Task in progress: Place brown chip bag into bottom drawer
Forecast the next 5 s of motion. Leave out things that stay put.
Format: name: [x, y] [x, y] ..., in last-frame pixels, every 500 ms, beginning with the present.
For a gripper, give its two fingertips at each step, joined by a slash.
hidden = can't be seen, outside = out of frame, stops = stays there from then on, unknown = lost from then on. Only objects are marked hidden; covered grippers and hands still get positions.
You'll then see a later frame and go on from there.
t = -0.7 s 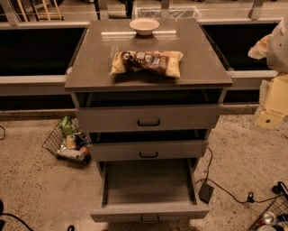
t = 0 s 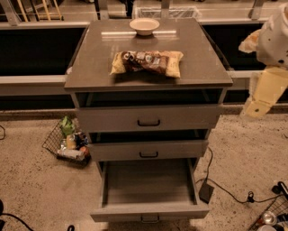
brown chip bag: [147, 64] [147, 64] [147, 64] [147, 64] [147, 64] [147, 64] [147, 64] [145, 61] [153, 60] [162, 59] [164, 69]
robot gripper: [245, 117]/[240, 48] [229, 100]/[228, 34] [212, 82]/[216, 20] [194, 71]/[201, 15] [166, 74]/[172, 28] [148, 75]/[155, 37] [139, 72]/[143, 50] [142, 64]/[144, 48] [152, 60]/[156, 45] [163, 58]/[169, 42] [163, 67]/[169, 51]

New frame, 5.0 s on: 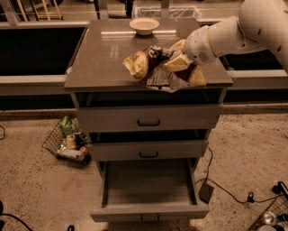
brown chip bag: [164, 69] [165, 96] [166, 129] [164, 133] [162, 152] [160, 175] [158, 181] [160, 184] [162, 185] [164, 186] [166, 189]
robot gripper: [163, 67]/[169, 51] [164, 93]/[169, 78] [163, 126]/[169, 113] [161, 131]/[167, 118] [159, 149]/[165, 137] [157, 171]/[163, 163] [157, 178]/[162, 170] [159, 181]/[164, 174] [161, 182]/[167, 176] [163, 183]/[169, 178] [161, 184]/[169, 178]

